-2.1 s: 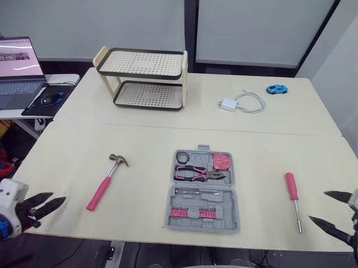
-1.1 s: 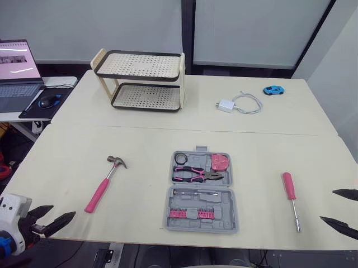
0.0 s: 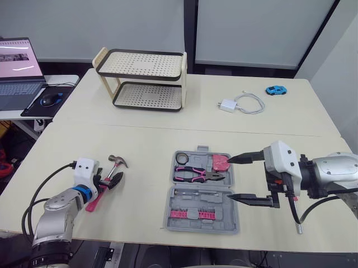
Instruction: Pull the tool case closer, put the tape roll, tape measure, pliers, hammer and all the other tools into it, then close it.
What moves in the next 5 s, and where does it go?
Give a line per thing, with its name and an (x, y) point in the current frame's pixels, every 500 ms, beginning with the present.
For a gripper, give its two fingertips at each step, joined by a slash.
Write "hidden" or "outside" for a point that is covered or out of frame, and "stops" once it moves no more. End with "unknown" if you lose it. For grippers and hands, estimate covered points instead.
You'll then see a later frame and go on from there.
pink-handled hammer: (106, 182) (109, 183) (113, 184) (115, 185) (115, 185) (115, 185) (117, 183) (121, 187) (140, 192) (190, 202) (204, 202)
left gripper: (102, 168)/(123, 172) (114, 170)/(122, 172) (131, 172)/(134, 174) (131, 171)/(138, 177) (117, 169)/(132, 179) (118, 171)/(131, 179) (128, 172)/(131, 174) (134, 176)/(136, 178) (156, 183)/(157, 186) (204, 196)/(205, 202) (217, 199)/(219, 204)
right gripper: (227, 161)/(227, 196) (230, 165)/(230, 199) (242, 163)/(238, 196) (242, 161)/(237, 193) (231, 160)/(228, 194) (230, 162)/(227, 196) (230, 161)/(228, 195) (231, 159)/(228, 195) (241, 166)/(237, 200) (258, 179)/(255, 214) (259, 183)/(258, 219)

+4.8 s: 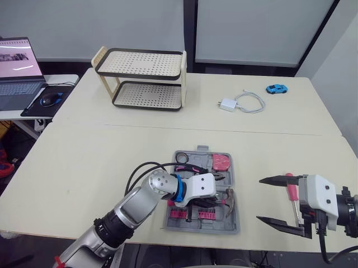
left gripper: (216, 200)/(217, 204) (220, 199)/(222, 203) (214, 207)/(216, 210) (216, 200)/(219, 209) (215, 195)/(219, 207) (206, 195)/(207, 202) (197, 199)/(198, 203) (169, 197)/(173, 205) (142, 195)/(147, 208) (119, 193)/(127, 214) (120, 189)/(130, 214)
right gripper: (258, 181)/(256, 217) (261, 186)/(260, 222) (261, 185)/(260, 221) (261, 187)/(260, 222) (261, 188)/(260, 224) (261, 188)/(260, 223) (266, 189)/(263, 223) (292, 192)/(283, 221) (318, 195)/(302, 218) (341, 207)/(319, 226) (328, 204)/(309, 221)

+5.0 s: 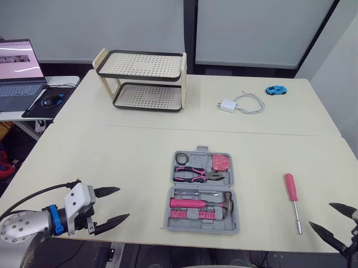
pink-handled screwdriver: (293, 199) (293, 199) (296, 199) (300, 198) (273, 204) (240, 211) (206, 218) (199, 221) (198, 223) stops
left gripper: (120, 189)/(130, 214) (161, 176)/(161, 210) (162, 178)/(161, 213) (164, 180)/(162, 215) (158, 188)/(156, 224) (151, 198)/(148, 236) (144, 208)/(140, 247) (144, 209)/(139, 248) (145, 208)/(140, 246) (146, 208)/(141, 245) (147, 206)/(142, 243)
right gripper: (328, 204)/(309, 221) (304, 192)/(281, 198) (301, 192)/(286, 196) (298, 193)/(292, 195) (270, 199)/(267, 202) (237, 207)/(235, 211) (203, 215)/(202, 221) (193, 215)/(194, 222) (190, 213)/(191, 221) (189, 214)/(190, 221) (195, 219)/(194, 221)

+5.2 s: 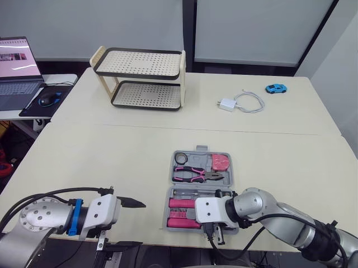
pink-handled hammer: (202, 204) (202, 204) (202, 204) (202, 204) (202, 204) (202, 206) (201, 211) (200, 218) stops
pink-handled screwdriver: (197, 224) (197, 224) (197, 224) (197, 224) (197, 224) (197, 226) (196, 231) (196, 239) stops
gray tool case: (202, 192) (202, 192) (202, 192) (202, 192) (202, 192) (202, 194) (201, 199) (200, 205) stops
left gripper: (147, 206)/(143, 242) (140, 196)/(141, 221) (143, 184)/(145, 192) (158, 184)/(159, 186) (170, 182)/(170, 184) (174, 184)/(174, 186) (174, 188)/(174, 190) (173, 194)/(173, 196) stops
right gripper: (196, 219)/(195, 222) (216, 206)/(216, 208) (249, 186)/(249, 188) (240, 186)/(240, 188) (231, 186)/(231, 188) (229, 188)/(229, 190) (228, 193)/(228, 194) (228, 199)/(228, 200) stops

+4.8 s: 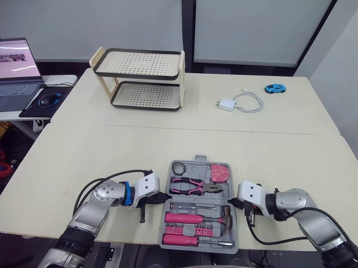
left gripper: (172, 197)/(172, 198) (172, 197)/(172, 198) (145, 195)/(145, 198) (165, 210)/(165, 212) (185, 224)/(185, 227) (192, 230)/(192, 232) stops
right gripper: (228, 200)/(228, 202) (228, 200)/(228, 202) (246, 199)/(246, 201) (246, 198)/(246, 199) (246, 196)/(246, 198) (236, 183)/(236, 185) (220, 164)/(220, 165) (217, 165)/(217, 167) (214, 166)/(213, 168) (211, 166)/(210, 168) (211, 164)/(209, 166)

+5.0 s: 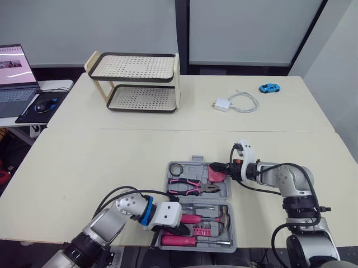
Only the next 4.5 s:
gray tool case: (197, 207) (197, 206) (196, 206) (196, 207) (199, 219) (200, 223) (199, 226) (201, 223) stops
left gripper: (190, 231)/(190, 234) (189, 232)/(189, 234) (189, 232)/(189, 235) (165, 222)/(165, 225) (136, 221)/(136, 224) (141, 221)/(141, 223) (154, 220)/(154, 223) (162, 215)/(162, 218) (166, 214)/(165, 217) (165, 217)/(164, 220)
right gripper: (211, 164)/(209, 166) (212, 162)/(207, 165) (213, 159)/(205, 164) (213, 160)/(206, 173) (223, 184)/(222, 212) (232, 200)/(232, 223) (239, 212)/(241, 225) (240, 213)/(240, 220) (238, 213)/(238, 216) (238, 213)/(238, 216)

